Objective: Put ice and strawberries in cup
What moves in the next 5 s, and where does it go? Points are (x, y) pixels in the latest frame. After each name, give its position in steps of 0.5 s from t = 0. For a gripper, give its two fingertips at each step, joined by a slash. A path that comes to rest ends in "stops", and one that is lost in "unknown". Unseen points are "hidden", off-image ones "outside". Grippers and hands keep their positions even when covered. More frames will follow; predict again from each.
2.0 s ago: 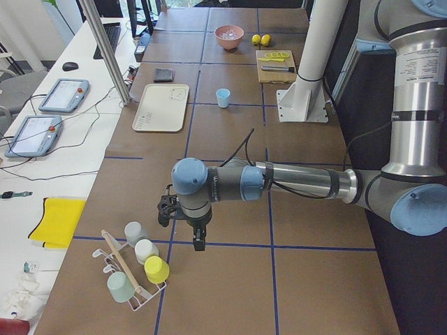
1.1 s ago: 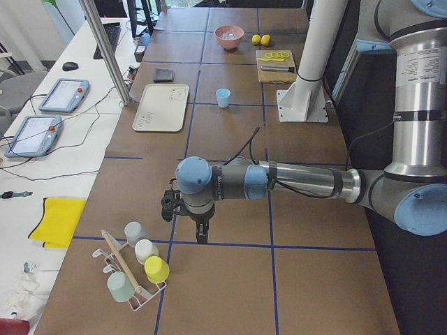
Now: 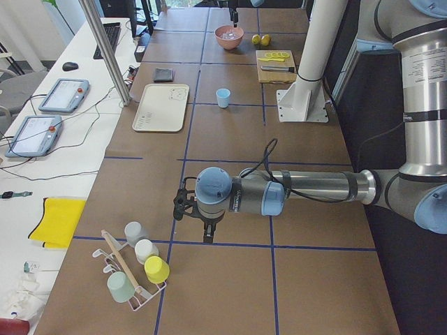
clear ice cube: (231, 34) (231, 34) (231, 34) (231, 34) (231, 34) (231, 34) (231, 33) (231, 33) (227, 40) (223, 47) (221, 69)
robot's right gripper: (236, 26)/(233, 20) (237, 29)/(234, 22) (235, 31)/(233, 25) (235, 32)/(232, 26) (235, 32)/(233, 27) (234, 33)/(232, 29) (233, 33)/(232, 30) (233, 31)/(232, 29) (228, 27)/(227, 25) (223, 42)/(223, 41) (222, 70)/(223, 69)

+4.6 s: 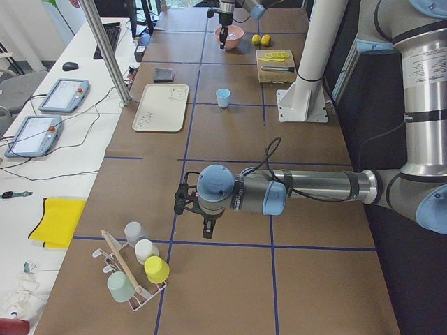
clear ice cube: (222, 49) (221, 74) (220, 85) (220, 91) hidden hidden hidden hidden hidden hidden hidden
robot's right gripper: (223, 48)/(223, 47) (222, 75)/(223, 74) (220, 89)/(221, 88) (220, 91)/(222, 89) (218, 82)/(222, 78) (220, 53)/(222, 49) (229, 35)/(229, 31) (231, 31)/(229, 26) (231, 32)/(229, 27) (231, 35)/(230, 30) (233, 37)/(231, 32)

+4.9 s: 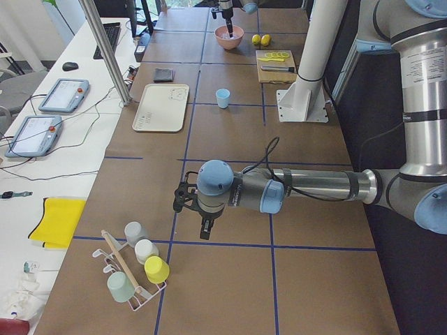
clear ice cube: (231, 37) (231, 37) (231, 36) (229, 34) (228, 35) (226, 62) (225, 80) (225, 87) (226, 89) hidden hidden
robot's right gripper: (233, 36)/(231, 31) (234, 38)/(232, 33) (234, 37)/(233, 35) (233, 35)/(232, 33) (229, 33)/(228, 32) (229, 59)/(229, 58) (224, 80)/(225, 79) (226, 88)/(227, 86) (226, 89)/(227, 87) (224, 91)/(227, 87) (223, 88)/(225, 85)

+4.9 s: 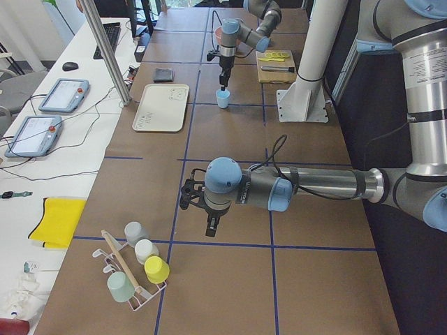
robot's right gripper: (223, 90)/(226, 86) (219, 68)/(222, 65) (221, 43)/(222, 40) (226, 34)/(224, 30) (228, 33)/(224, 28) (228, 34)/(223, 27) (228, 36)/(223, 30) (229, 38)/(225, 32) (229, 38)/(225, 33) (228, 37)/(227, 35) (224, 32)/(223, 31)

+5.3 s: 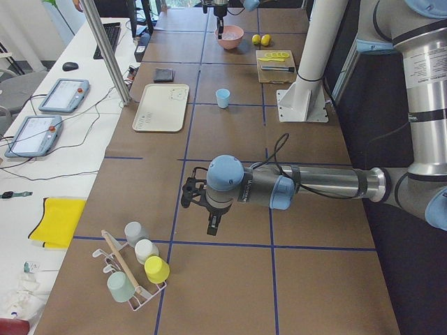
clear ice cube: (219, 39) (221, 59) (223, 80) (223, 90) hidden hidden hidden hidden hidden hidden hidden
robot's left gripper: (212, 229)/(218, 204) (212, 228)/(218, 204) (212, 228)/(218, 203) (212, 228)/(218, 203) (212, 229)/(218, 204) (213, 229)/(218, 204) (216, 215)/(218, 193) (218, 198)/(218, 179) (219, 189)/(219, 173) (220, 192)/(220, 177) (220, 196)/(220, 181)
robot's right gripper: (221, 39)/(220, 37) (221, 63)/(222, 61) (223, 87)/(224, 85) (224, 91)/(225, 89) (223, 91)/(226, 86) (218, 70)/(222, 66) (221, 37)/(224, 33) (223, 26)/(224, 22) stops

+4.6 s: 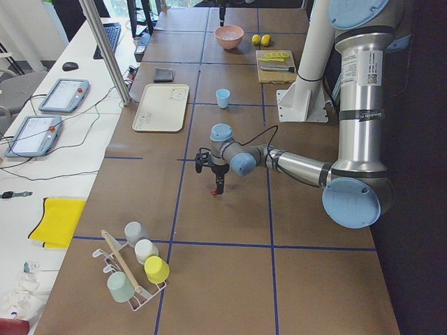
red strawberry: (214, 192) (214, 192) (214, 192) (214, 192) (214, 192) (214, 185) (216, 155) (217, 126) (219, 101) (221, 94) (222, 88)
robot's left gripper: (220, 193)/(220, 178) (220, 196)/(220, 181) (219, 197)/(219, 182) (219, 197)/(219, 184) (218, 197)/(218, 185) (217, 195)/(217, 189) (213, 185)/(213, 180) (208, 145)/(207, 140) (225, 102)/(223, 97) (230, 91)/(229, 86) (226, 89)/(225, 85)

